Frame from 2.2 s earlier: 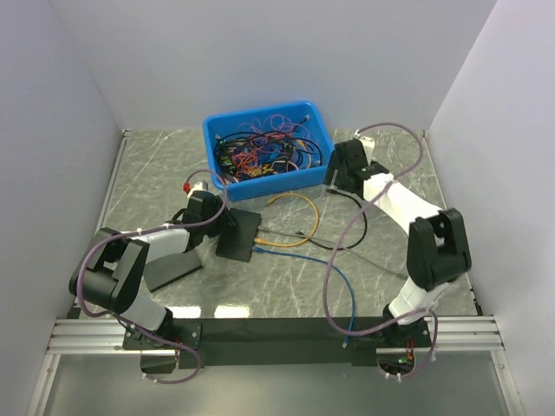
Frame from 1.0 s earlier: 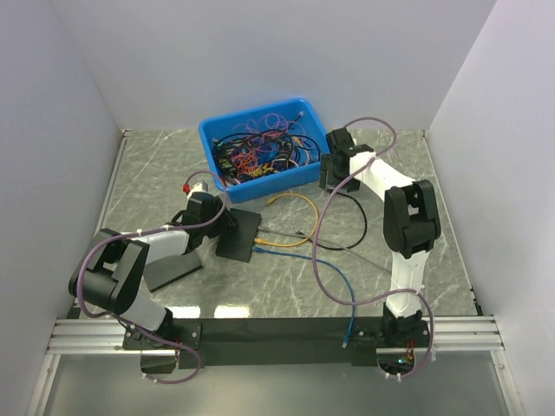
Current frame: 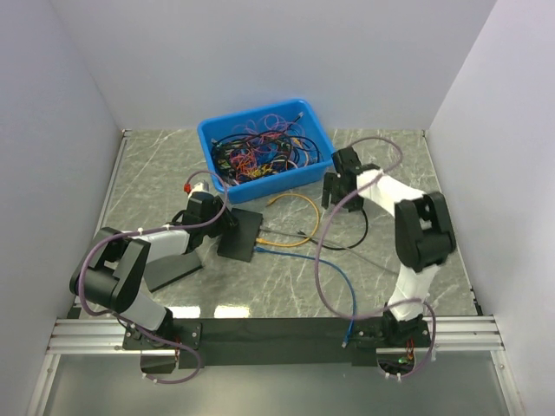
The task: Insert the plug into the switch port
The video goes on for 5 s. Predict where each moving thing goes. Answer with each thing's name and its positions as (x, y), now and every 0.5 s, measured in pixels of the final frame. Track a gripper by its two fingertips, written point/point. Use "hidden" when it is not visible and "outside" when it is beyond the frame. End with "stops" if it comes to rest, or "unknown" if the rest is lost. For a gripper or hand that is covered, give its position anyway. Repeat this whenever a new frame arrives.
black cable with plugs: (362, 237) (363, 237) (363, 236) (367, 217) (372, 194) (383, 167) (348, 185) (310, 212) (311, 214) (312, 217) (312, 219)
robot's left gripper: (226, 226)/(237, 220) (227, 226)/(238, 221) (227, 228)/(238, 223) (227, 230)/(237, 224) (227, 230)/(237, 225) (225, 231)/(235, 226) (224, 203)/(234, 199) (218, 203)/(229, 200) (215, 206)/(227, 203) stops
robot's right gripper: (326, 207)/(348, 210) (351, 204)/(370, 211) (354, 212)/(369, 218) (362, 214)/(362, 214) (372, 199)/(372, 199) (406, 157)/(406, 157) (338, 167)/(338, 167) (290, 189)/(305, 188) (275, 181)/(292, 182) (284, 185)/(285, 185) (292, 183)/(292, 183)

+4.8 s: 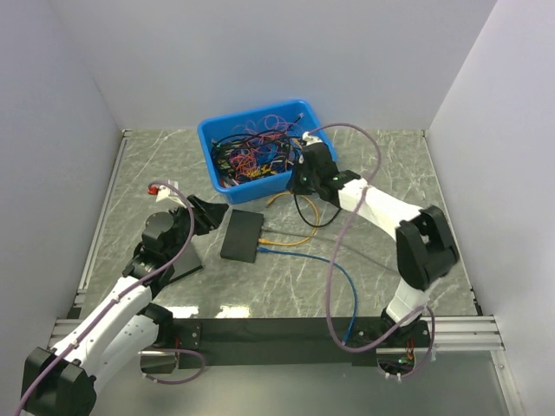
black cable with plugs: (312, 218) (311, 222) (290, 235) (279, 243) (278, 244) (271, 246) (265, 249) (260, 248) (265, 248) stops
robot's left gripper: (215, 207)/(226, 204) (217, 206)/(228, 202) (224, 200)/(235, 197) (229, 197)/(240, 194) (232, 197)/(242, 193) (236, 199)/(243, 196) (238, 198)/(240, 197) (237, 197)/(238, 197) (236, 201)/(237, 201) stops
robot's right gripper: (288, 187)/(288, 187) (292, 194)/(292, 194) (268, 230)/(268, 230) (258, 246)/(258, 246) (255, 248)/(255, 248) (247, 246)/(247, 246) (244, 250)/(244, 250) (237, 254)/(248, 241) (221, 226)/(235, 213) (225, 222)/(235, 214) (227, 216)/(228, 215)

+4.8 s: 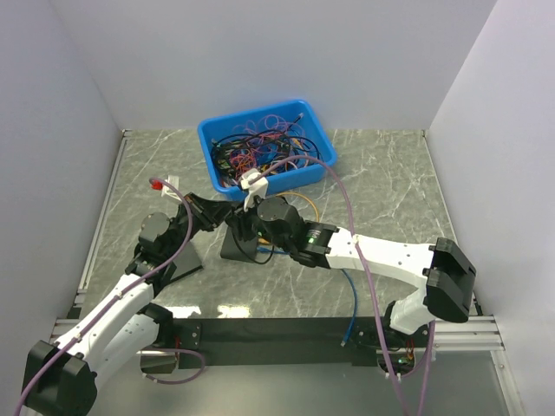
robot's left gripper: (234, 202)/(235, 202) (228, 204)/(235, 203) (223, 203)/(230, 202) (228, 206)/(234, 206) (232, 209)/(236, 209) stops
robot's right gripper: (226, 218)/(233, 214) (235, 218)/(237, 217) (247, 233)/(248, 232) (243, 235)/(244, 234) (239, 230)/(240, 229) (235, 227)/(236, 226) (234, 228)/(240, 223) (233, 223)/(241, 218) (234, 226)/(240, 222) (234, 226)/(237, 224) (235, 226)/(236, 225)

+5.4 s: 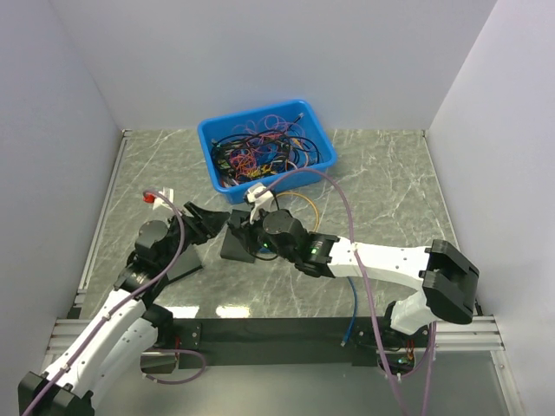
black cable with plugs: (266, 245) (266, 245) (266, 246) (266, 246) (266, 246) (266, 246) (267, 247) (267, 247) (267, 248) (275, 254) (287, 261)
robot's left gripper: (216, 217)/(228, 212) (168, 231)/(182, 214) (164, 245)/(171, 228) (154, 239)/(163, 221) (154, 244)/(163, 225) (152, 251)/(160, 230) (149, 251)/(156, 232) (146, 256)/(152, 236) (143, 262)/(152, 238) (144, 257)/(155, 231) (134, 258)/(143, 228)
robot's right gripper: (233, 230)/(235, 229) (234, 232)/(235, 231) (233, 233)/(234, 232) (234, 234)/(235, 233) (234, 234)/(235, 234) (234, 234)/(235, 234) (234, 235)/(235, 234) (234, 236)/(235, 236) (234, 237)/(235, 236) (236, 242)/(237, 241) (247, 249)/(248, 249)

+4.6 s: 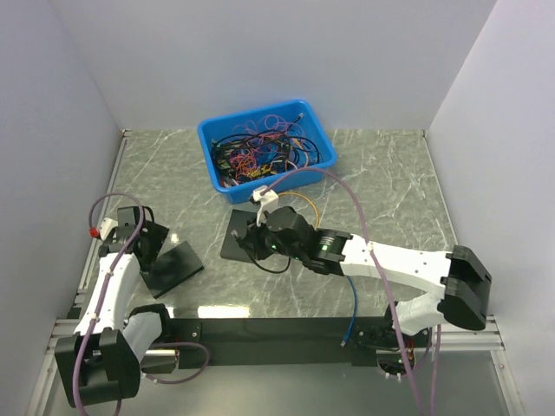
black cable with plugs: (277, 257) (290, 263) (294, 265) (299, 265) (299, 264) (294, 266) (296, 269) (297, 270) (298, 269) (304, 268) (308, 268)
black network switch with cables: (242, 236) (242, 236) (242, 236) (242, 236) (242, 236) (242, 236) (242, 236) (242, 236) (247, 236) (267, 235) (275, 234)
plain black network switch: (171, 270) (171, 270) (171, 270) (171, 270) (171, 270) (171, 270) (171, 270) (177, 266) (198, 258) (225, 252) (233, 250)
yellow cable: (317, 224) (317, 224) (317, 224) (317, 224) (317, 224) (317, 224) (317, 224) (317, 223) (319, 220) (330, 212) (338, 210)
blue cable: (339, 269) (339, 269) (339, 269) (339, 269) (339, 269) (339, 269) (339, 269) (339, 269) (344, 267) (364, 259) (370, 258)
grey cable: (342, 244) (342, 244) (342, 244) (342, 244) (342, 244) (342, 244) (342, 244) (342, 244) (346, 242) (363, 233) (369, 230)
robot's left gripper: (151, 263)/(163, 237) (127, 262)/(135, 232) (148, 283)/(156, 253) (178, 263)/(187, 235) (153, 258)/(161, 229) (126, 274)/(122, 244) (138, 279)/(132, 250) (147, 277)/(143, 248) (167, 266)/(166, 238) (198, 252)/(202, 227) (190, 239)/(201, 214)
robot's right gripper: (241, 243)/(242, 242) (252, 251)/(253, 250) (254, 256)/(255, 255) (258, 251)/(259, 251) (258, 252)/(259, 251) (241, 257)/(242, 256) (244, 262)/(245, 261) (247, 265)/(248, 265) (248, 264)/(249, 263) (251, 258)/(252, 258) (254, 258)/(255, 258)

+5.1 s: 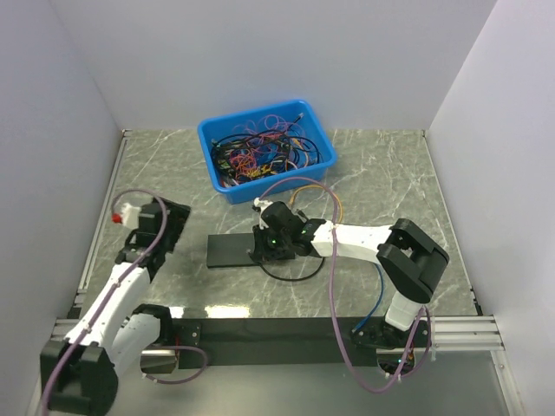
black cable with plugs: (310, 268) (310, 269) (308, 274) (312, 285) (311, 281) (312, 279) (311, 280) stops
robot's left gripper: (176, 233)/(187, 208) (158, 247)/(169, 221) (181, 234)/(193, 213) (214, 216)/(226, 201) (220, 228)/(232, 216) (215, 245)/(228, 233) (210, 247)/(223, 234) (209, 249)/(223, 236) (208, 249)/(223, 237) (208, 249)/(223, 237) (211, 241)/(227, 231)
robot's right gripper: (254, 258)/(255, 258) (255, 260)/(256, 260) (254, 261)/(255, 261) (258, 283)/(259, 283) (255, 274)/(256, 274) (257, 270)/(258, 269) (255, 274)/(256, 273) (254, 275)/(255, 275) stops

